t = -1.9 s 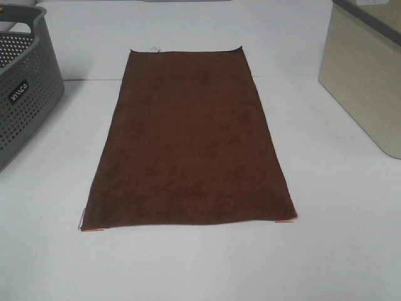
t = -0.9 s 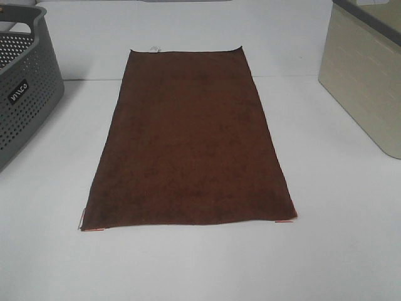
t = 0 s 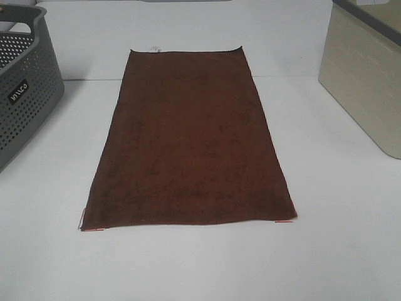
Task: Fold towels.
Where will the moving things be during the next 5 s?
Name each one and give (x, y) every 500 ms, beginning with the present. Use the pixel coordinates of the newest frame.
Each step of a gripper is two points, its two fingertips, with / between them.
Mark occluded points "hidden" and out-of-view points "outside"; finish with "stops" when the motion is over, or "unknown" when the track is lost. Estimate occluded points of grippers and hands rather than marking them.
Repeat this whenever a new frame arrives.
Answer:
left gripper: outside outside outside outside outside outside (66, 174)/(35, 196) (84, 189)/(54, 208) (118, 188)/(91, 203) (120, 194)/(117, 199) (114, 192)/(112, 197)
right gripper: outside outside outside outside outside outside (312, 169)/(355, 179) (291, 180)/(329, 190) (264, 184)/(298, 193) (260, 190)/(265, 194) (270, 188)/(274, 192)

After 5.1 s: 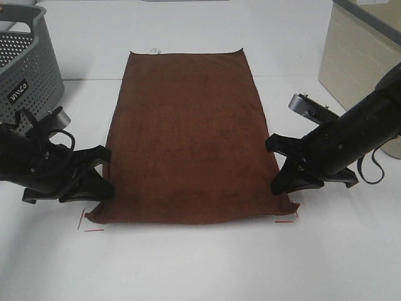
brown towel: (189, 145) (189, 174) (189, 156) (189, 138) (189, 121) (187, 109) (188, 112) stops
left gripper: (113, 191)/(112, 196) (86, 239)/(84, 246) (91, 202)/(89, 208) (111, 135)/(108, 139) (131, 77)/(128, 80) (128, 67)/(125, 70) (127, 68)/(117, 75) (133, 75)/(110, 85) (140, 82)/(103, 97) (124, 113)/(83, 126) (126, 125)/(88, 137)
right gripper: (272, 187)/(275, 192) (295, 244)/(299, 249) (285, 194)/(289, 199) (265, 128)/(268, 132) (251, 83)/(254, 86) (243, 69)/(247, 72) (237, 73)/(254, 77) (240, 81)/(267, 87) (245, 89)/(280, 98) (255, 108)/(289, 124) (250, 116)/(284, 128)

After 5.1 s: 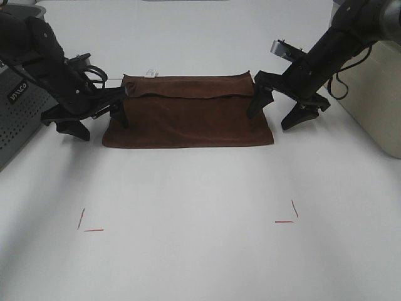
brown towel: (188, 113) (189, 115) (189, 117) (197, 146) (194, 127) (194, 115) (194, 119) (193, 119) (192, 119) (181, 119) (177, 109)
left gripper: (127, 127)/(88, 139) (125, 130)/(104, 137) (123, 133)/(120, 135) (122, 166)/(119, 168) (117, 127)/(113, 130) (127, 97)/(124, 99) (134, 104)/(122, 109) (141, 104)/(109, 115) (137, 110)/(124, 116) (122, 111)/(117, 114) (140, 70)/(136, 72)
right gripper: (249, 117)/(283, 128) (253, 126)/(272, 132) (258, 135)/(261, 137) (277, 164)/(280, 167) (273, 119)/(276, 121) (262, 99)/(265, 101) (256, 108)/(268, 112) (248, 97)/(284, 108) (248, 98)/(284, 109) (249, 90)/(285, 101) (252, 69)/(290, 81)

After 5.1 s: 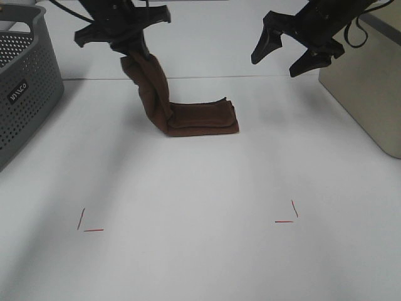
brown towel: (176, 106) (201, 112) (211, 116) stops
left gripper: (147, 56)/(142, 58) (209, 67)/(194, 76) (207, 51)/(174, 72) (162, 37)/(126, 52) (156, 46)/(119, 58) (122, 24)/(77, 27) outside outside outside outside outside
right gripper: (253, 62)/(291, 75) (258, 50)/(298, 65) (231, 53)/(269, 73) (181, 65)/(211, 91) (171, 96)/(196, 123) (185, 67)/(218, 92) (255, 65)/(306, 81) (328, 71)/(396, 77) outside outside outside

